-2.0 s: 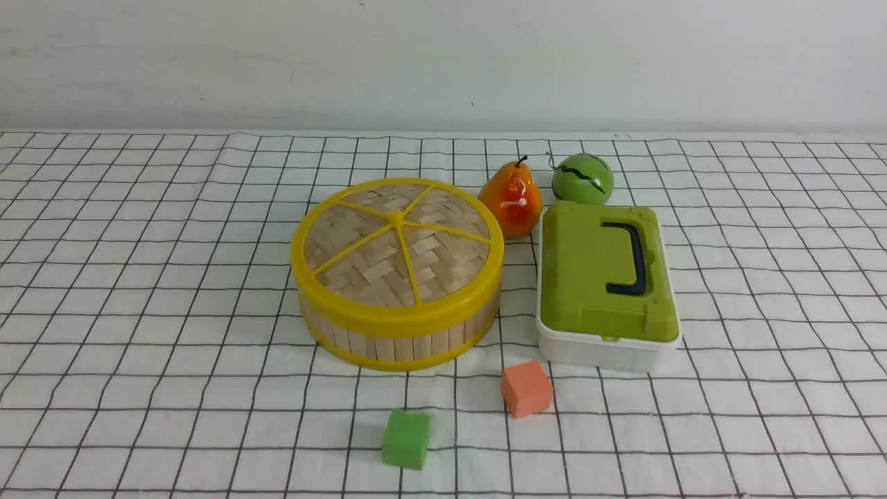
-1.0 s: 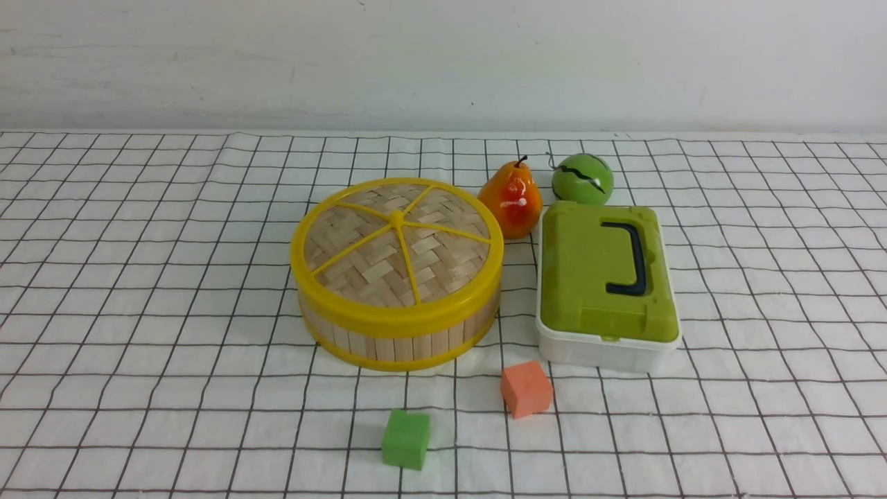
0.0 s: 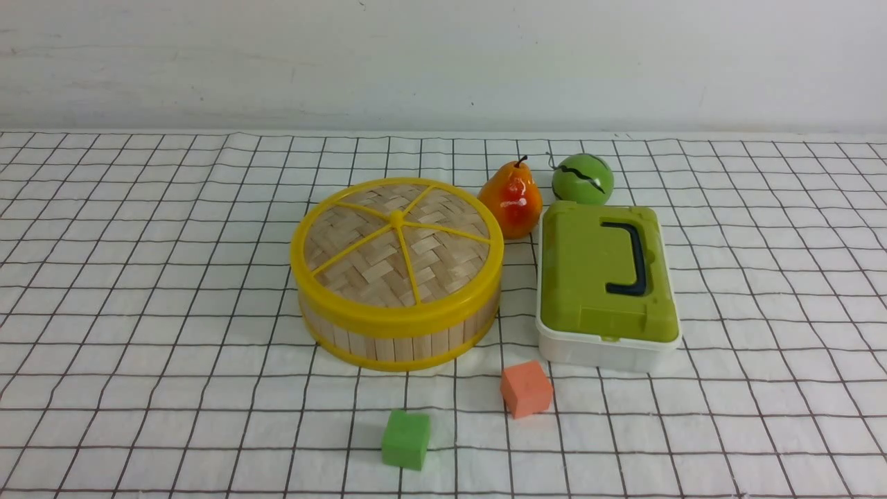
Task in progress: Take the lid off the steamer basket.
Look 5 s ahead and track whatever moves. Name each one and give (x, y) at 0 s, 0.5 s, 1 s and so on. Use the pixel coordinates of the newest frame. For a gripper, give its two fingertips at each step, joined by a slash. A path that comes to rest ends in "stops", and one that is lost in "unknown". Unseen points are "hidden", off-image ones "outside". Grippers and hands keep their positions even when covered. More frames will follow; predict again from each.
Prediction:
yellow-rimmed woven bamboo steamer lid: (396, 252) (396, 252) (396, 252) (396, 252) (396, 252) (396, 252) (379, 227) (294, 144) (211, 249) (180, 295) (182, 298)
robot's left gripper: outside outside (167, 341)/(167, 341) (369, 204)/(369, 204) (384, 188)/(414, 193) (387, 220)/(409, 223) (390, 205)/(402, 207) (232, 61)/(247, 63) (153, 228)/(166, 227) (144, 256)/(182, 251) (8, 74)/(8, 74)

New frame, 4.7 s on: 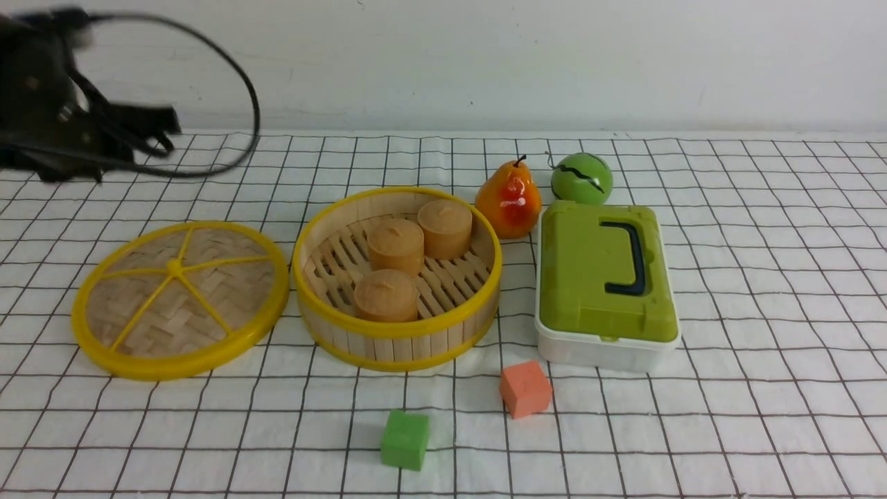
robot's left gripper: (101, 174)/(128, 169) (32, 194)/(32, 194) (115, 373)/(115, 373) (23, 455)/(23, 455) outside stops

